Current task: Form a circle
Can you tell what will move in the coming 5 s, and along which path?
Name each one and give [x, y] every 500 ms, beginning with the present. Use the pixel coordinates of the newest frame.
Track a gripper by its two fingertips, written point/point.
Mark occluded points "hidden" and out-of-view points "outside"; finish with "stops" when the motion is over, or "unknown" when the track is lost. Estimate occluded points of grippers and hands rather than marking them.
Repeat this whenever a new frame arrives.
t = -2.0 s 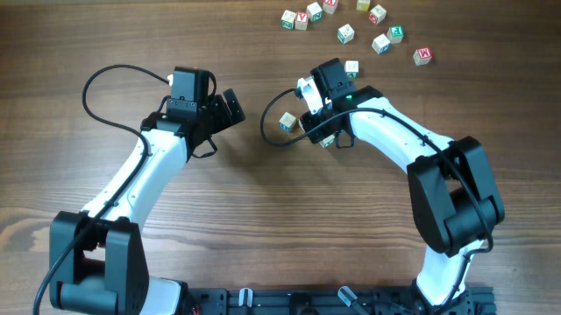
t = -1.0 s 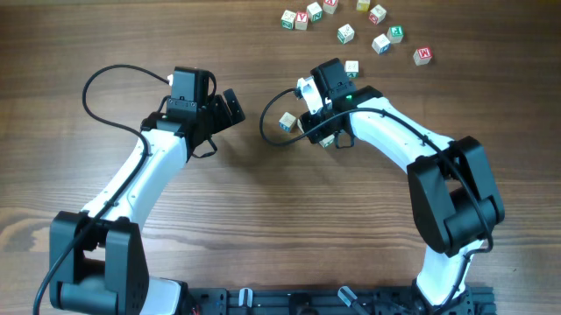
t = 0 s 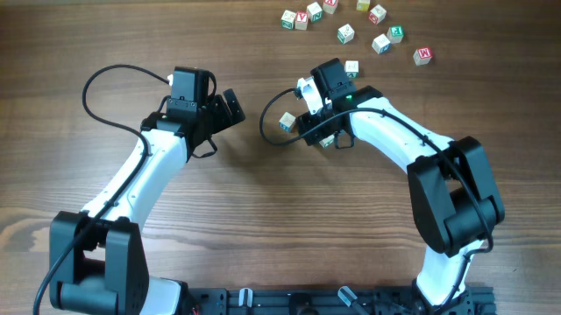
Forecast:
robot's right gripper: [301, 132]/[319, 122] [314, 112]/[315, 112] [322, 111]/[322, 111] [326, 111]/[326, 111] [320, 114]/[321, 114] [318, 117]/[318, 117] [317, 118]/[317, 118] [317, 121]/[317, 121] [315, 119]/[316, 119] stops

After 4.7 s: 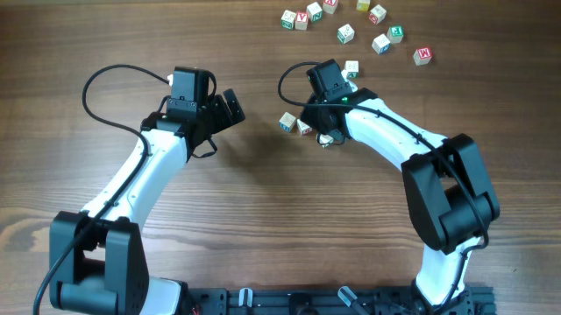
robot's right gripper: [315, 118]/[315, 119] [313, 118]/[313, 118] [313, 96]/[314, 96] [303, 95]/[304, 95] [293, 103]/[294, 103] [291, 109]/[292, 109] stops

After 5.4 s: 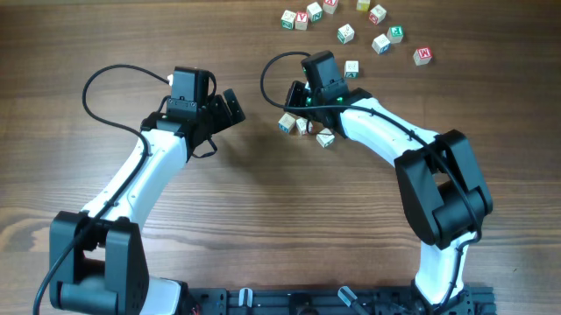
robot's right gripper: [290, 100]/[290, 101] [279, 105]/[279, 105] [276, 110]/[276, 111] [277, 114]/[277, 114] [277, 115]/[278, 115] [277, 110]/[277, 110] [275, 114]/[276, 114] [276, 116]/[277, 116] [279, 116]/[279, 117] [280, 107]/[280, 107] [310, 101]/[311, 101]

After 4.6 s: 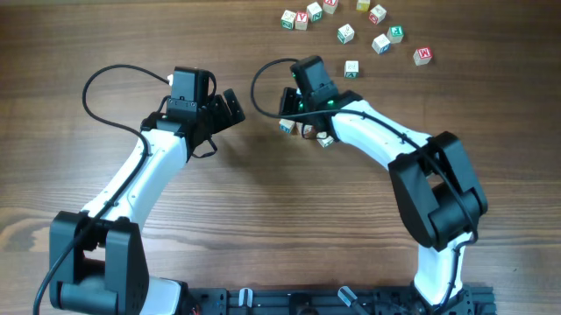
robot's right gripper: [287, 105]/[287, 105] [315, 105]/[315, 105] [318, 110]/[318, 110] [318, 113]/[318, 113] [321, 118]/[321, 118] [318, 122]/[318, 122] [316, 123]/[316, 123] [316, 123]/[316, 123] [316, 123]/[316, 123] [316, 124]/[316, 124] [317, 123]/[320, 125]

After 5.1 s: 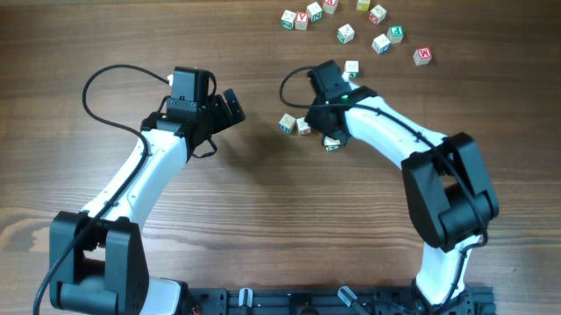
wooden block with green letter: [331, 142] [332, 142] [332, 145] [332, 145] hidden hidden [316, 155] hidden hidden hidden hidden
robot's left gripper: [201, 122]/[237, 106] [201, 122]/[237, 106] [201, 122]/[237, 106] [201, 122]/[237, 106] [201, 122]/[237, 106] [201, 122]/[237, 106] [162, 147]/[202, 127] [136, 189]/[178, 167] stops
robot's right gripper: [319, 120]/[328, 125] [336, 123]/[358, 138] [335, 132]/[365, 140] [325, 144]/[354, 142] [322, 154]/[334, 152] [318, 159]/[329, 158] [309, 161]/[320, 162] [291, 159]/[301, 159] [286, 153]/[297, 152] [281, 151]/[303, 152] [271, 158]/[294, 159]

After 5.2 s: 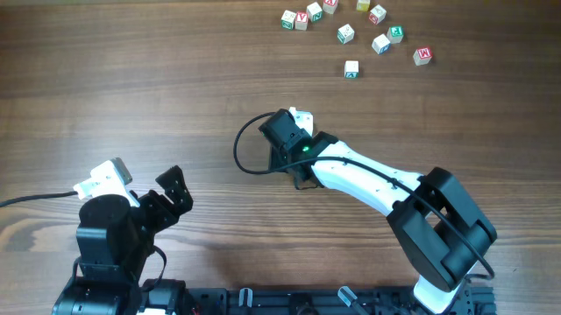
robot's right gripper: [277, 155]/[298, 156] [279, 150]/[297, 153] [284, 152]/[295, 154] [285, 150]/[296, 153] [285, 145]/[296, 147] [286, 144]/[298, 146] stops

